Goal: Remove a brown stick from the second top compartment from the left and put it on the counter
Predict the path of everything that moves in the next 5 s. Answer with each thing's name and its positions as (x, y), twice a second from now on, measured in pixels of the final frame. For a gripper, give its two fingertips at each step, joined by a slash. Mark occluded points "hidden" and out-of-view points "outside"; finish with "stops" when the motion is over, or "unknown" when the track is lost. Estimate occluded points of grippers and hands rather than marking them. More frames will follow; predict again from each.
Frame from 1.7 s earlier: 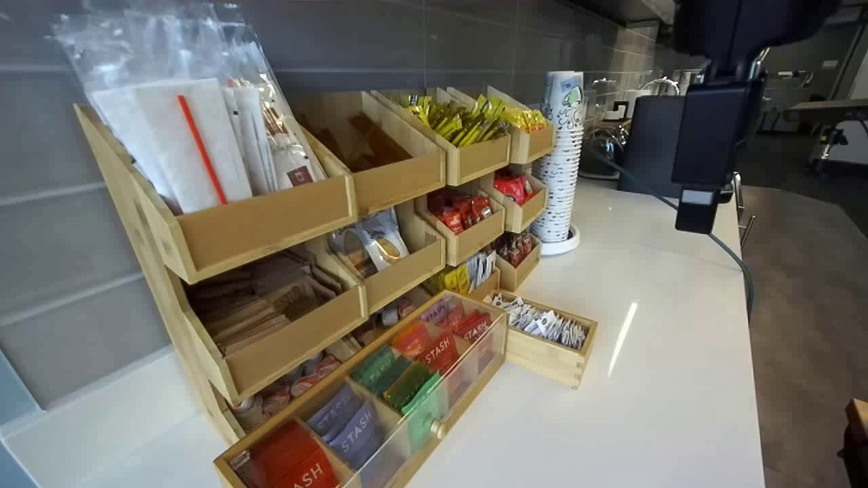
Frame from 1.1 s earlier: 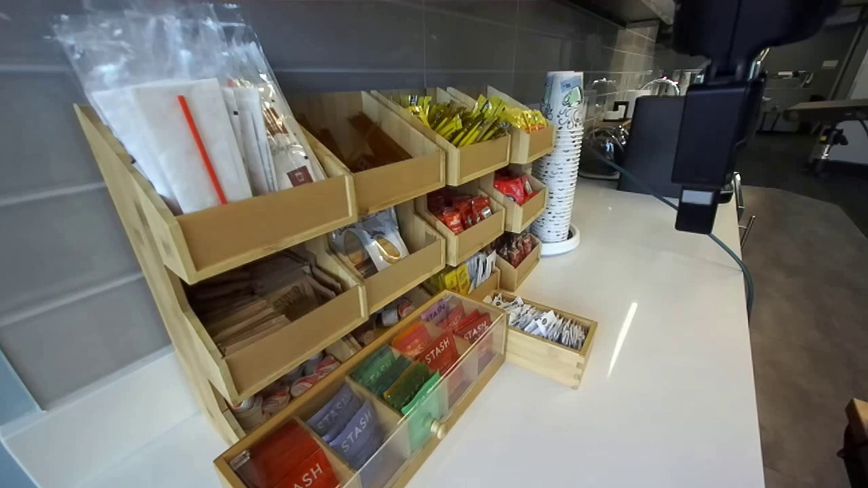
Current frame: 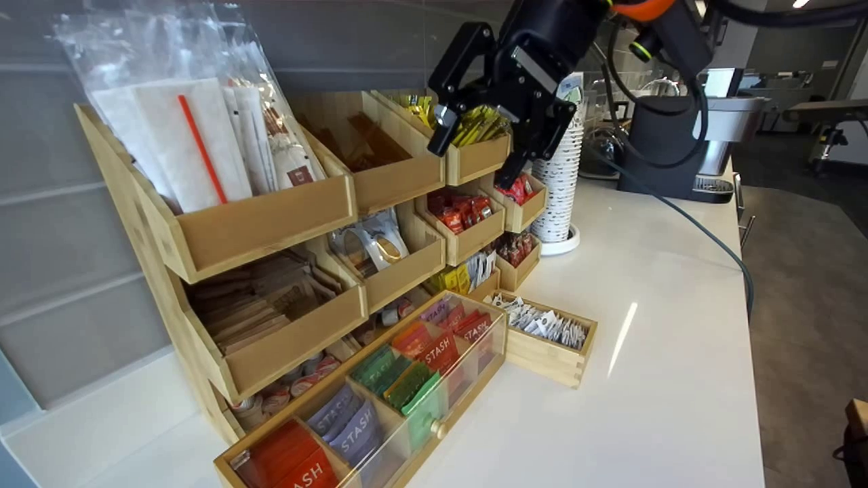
gripper: (499, 187)/(438, 157) (478, 177)/(416, 133) (467, 171)/(408, 125) (453, 177)/(397, 123) (438, 158)/(390, 94) (414, 145)/(374, 74) (397, 142)/(359, 70) (386, 149)/(350, 83) (374, 146)/(342, 89) (359, 150)/(343, 123) (351, 138)/(351, 138)

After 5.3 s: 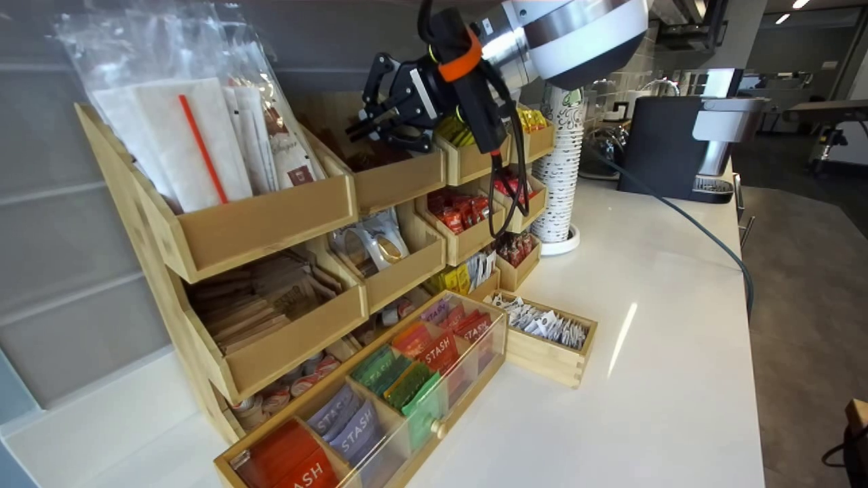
gripper: (353, 140)/(351, 136) (363, 151)/(340, 117) (369, 149)/(328, 90) (377, 135)/(332, 75) (391, 152)/(344, 105) (398, 152)/(346, 108) (394, 155)/(338, 111) (393, 163)/(336, 120) (386, 158)/(333, 115) (378, 161)/(332, 124) (377, 163)/(333, 128)

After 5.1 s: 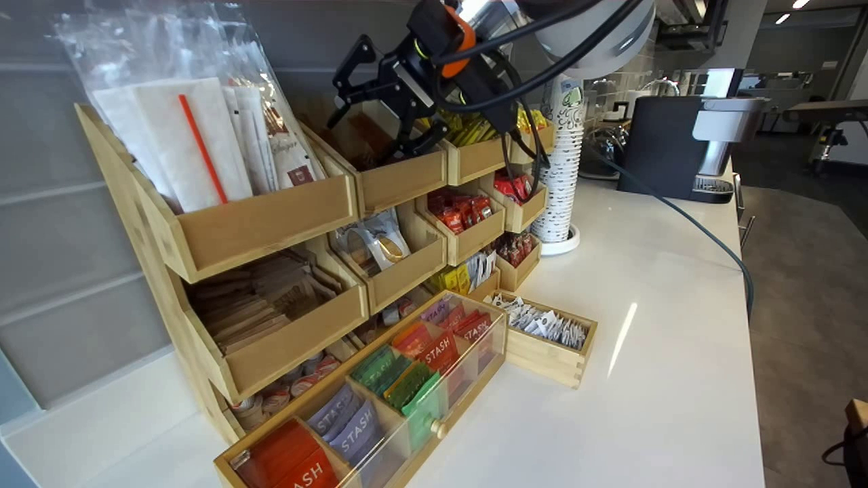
brown stick: (381, 142) (381, 142) (381, 142) (381, 142) (381, 142) (380, 143) (378, 145) (374, 149) (373, 150) (382, 141) (394, 129)
bunch of brown sticks: (378, 142) (378, 142) (378, 142) (378, 142) (378, 142) (378, 143) (377, 145) (374, 149) (373, 150) (382, 143) (395, 134)
gripper: (377, 163)/(333, 128) (369, 164)/(338, 140) (364, 160)/(343, 143) (357, 151)/(350, 145) (362, 153)/(347, 141) (368, 159)/(337, 132) (352, 153)/(343, 145) (351, 158)/(343, 151) (348, 156)/(346, 154) (352, 130)/(350, 129) (374, 122)/(372, 120)

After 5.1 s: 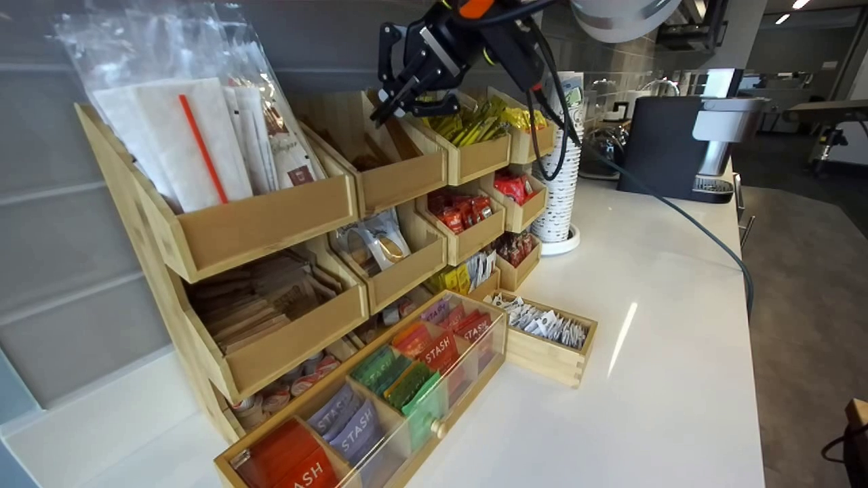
brown stick: (396, 127) (416, 112) (454, 126) (512, 136) (570, 146) (618, 178) (643, 228) (648, 262) (648, 290) (647, 318) (645, 335)
bunch of brown sticks: (397, 133) (415, 118) (433, 125) stops
gripper: (378, 124)/(376, 122) (409, 125)/(406, 123) (456, 134)/(454, 131) (510, 131)/(508, 129) (561, 145)/(559, 143) (607, 183)/(605, 181) (638, 228)/(635, 228) (637, 268)/(635, 268) (638, 295)/(635, 295) (640, 318)/(638, 318) (655, 328)/(636, 329)

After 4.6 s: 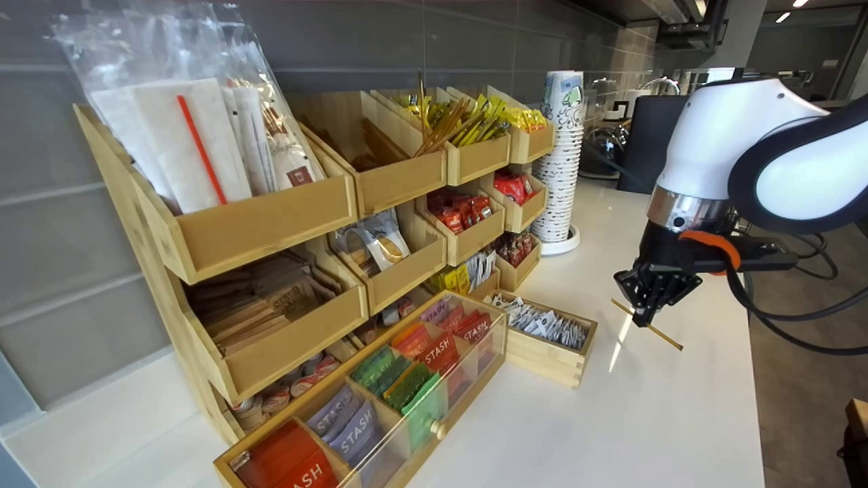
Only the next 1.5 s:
brown stick: (647, 324) (644, 338) stops
gripper: (642, 322)/(639, 323) (658, 326)/(634, 327) (677, 303)/(628, 305) (712, 280)/(657, 283)

